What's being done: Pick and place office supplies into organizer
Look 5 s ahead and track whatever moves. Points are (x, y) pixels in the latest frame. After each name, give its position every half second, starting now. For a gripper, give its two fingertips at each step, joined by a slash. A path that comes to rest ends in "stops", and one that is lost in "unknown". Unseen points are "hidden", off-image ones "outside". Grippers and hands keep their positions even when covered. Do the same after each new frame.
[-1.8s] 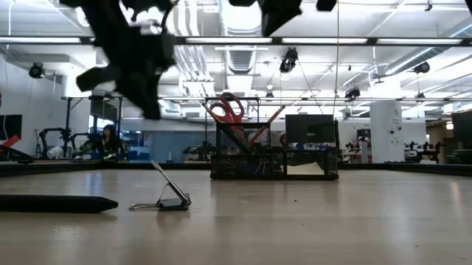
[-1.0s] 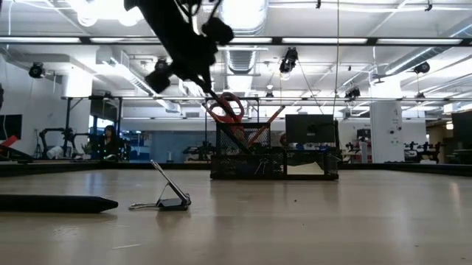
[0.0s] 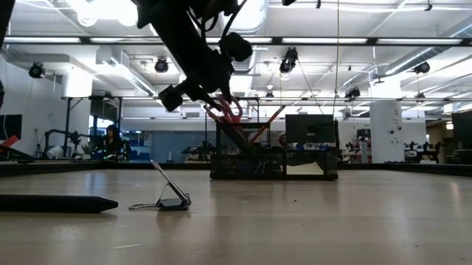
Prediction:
black binder clip: (168, 196) (168, 196) (168, 196) (168, 196) (168, 196) (168, 196) (168, 196) (168, 196) (169, 196) (184, 174) (210, 133)
robot's left gripper: (227, 101)/(220, 107) (207, 72)/(197, 83) (144, 34)/(136, 26) (104, 23)/(95, 6) (78, 50)/(65, 35) (77, 50)/(64, 36) (80, 51)/(67, 37) (80, 51)/(67, 37) (81, 51)/(68, 37) (82, 51)/(70, 38) (81, 55)/(69, 42)
robot's right gripper: (284, 3)/(284, 3) (289, 18)/(290, 18) (233, 34)/(233, 35) (184, 87)/(187, 95) (182, 127)/(169, 127) (181, 163)/(166, 158) (154, 162)/(150, 159) (143, 171)/(154, 171) (150, 181)/(161, 180) (158, 182)/(162, 181) (166, 130)/(171, 130)

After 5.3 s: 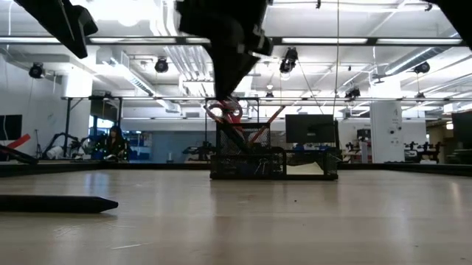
black binder clip: (228, 105) (235, 132) (238, 153) (238, 163) stops
black stylus pen: (41, 204) (41, 204) (41, 204) (41, 204) (41, 204) (41, 204) (41, 204) (41, 203) (49, 198) (61, 191) (68, 187)
robot's left gripper: (83, 55)/(71, 43) (86, 56)/(75, 45) (87, 59)/(77, 50) (88, 59)/(77, 50) (86, 64)/(75, 56) (87, 73)/(74, 64) (86, 75)/(74, 67) (83, 80)/(71, 73) (83, 80)/(71, 73) (96, 70)/(86, 63) (93, 64)/(89, 60)
robot's right gripper: (219, 101)/(222, 100) (231, 126)/(233, 126) (232, 129)/(235, 129) (229, 128)/(237, 128) (189, 91)/(192, 103) (78, 161)/(102, 165) (64, 190)/(93, 185) (92, 227)/(112, 215) (116, 222)/(117, 220) (134, 145)/(134, 145) (130, 155)/(131, 155)

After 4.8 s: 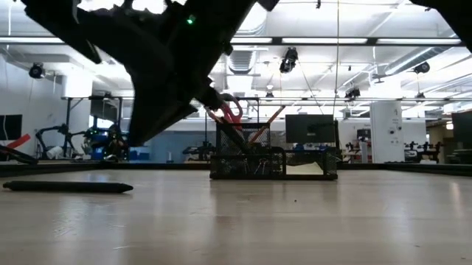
black stylus pen: (68, 187) (68, 187) (68, 187) (69, 187) (72, 185) (73, 183) (72, 177) (65, 185) (70, 181) (73, 183) (74, 183)
robot's left gripper: (100, 60)/(94, 56) (83, 75)/(79, 71) (58, 72)/(41, 56) (41, 117)/(20, 108) (25, 137)/outside (26, 134)/(0, 126) (27, 138)/(1, 130) (26, 136)/outside (26, 137)/outside (44, 153)/(21, 148) (49, 174)/(30, 170)
robot's right gripper: (133, 144)/(133, 144) (119, 164)/(120, 164) (124, 169)/(126, 168) (109, 177)/(111, 177) (123, 191)/(125, 190) (122, 170)/(124, 169) (134, 189)/(135, 188) (135, 190)/(136, 189) (137, 177)/(139, 176) (144, 175)/(145, 175) (143, 176)/(145, 175)

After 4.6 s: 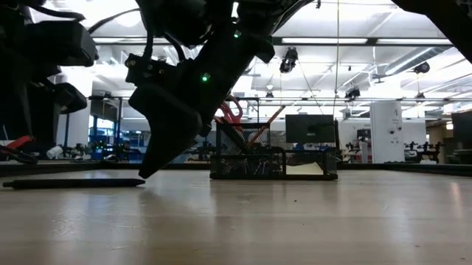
black stylus pen: (74, 183) (74, 183) (74, 183) (74, 183) (75, 183) (83, 182) (100, 157) (138, 106) (192, 80) (227, 107) (238, 125)
robot's left gripper: (43, 166)/(20, 163) (51, 157)/(33, 149) (49, 141)/(38, 133) (81, 166)/(70, 161) (83, 193)/(71, 193) (86, 195)/(85, 195) (98, 158)/(97, 158) (126, 100)/(126, 100) (194, 76)/(193, 76) (222, 96)/(222, 96) (232, 104)/(229, 107)
robot's right gripper: (143, 176)/(145, 175) (143, 176)/(145, 175) (145, 162)/(147, 162) (184, 126)/(186, 126) (212, 117)/(214, 117) (226, 105)/(228, 105) (256, 66)/(258, 66) (284, 39)/(286, 39) (315, 40)/(317, 40) (318, 33)/(320, 33) (323, 30)/(325, 30)

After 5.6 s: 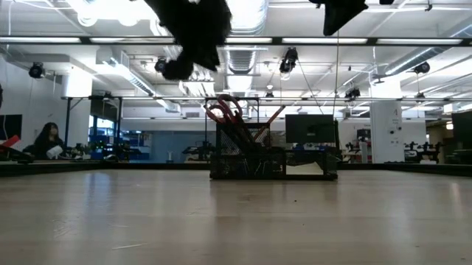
robot's left gripper: (218, 66)/(216, 70) (177, 3)/outside outside outside (112, 20)/(109, 16) (117, 70)/(114, 66) (117, 75)/(115, 71) (119, 59)/(117, 55) (121, 66)/(119, 62) stops
robot's right gripper: (325, 34)/(327, 34) outside outside outside (381, 19)/(380, 20) (369, 64)/(369, 64) (370, 56)/(369, 57) stops

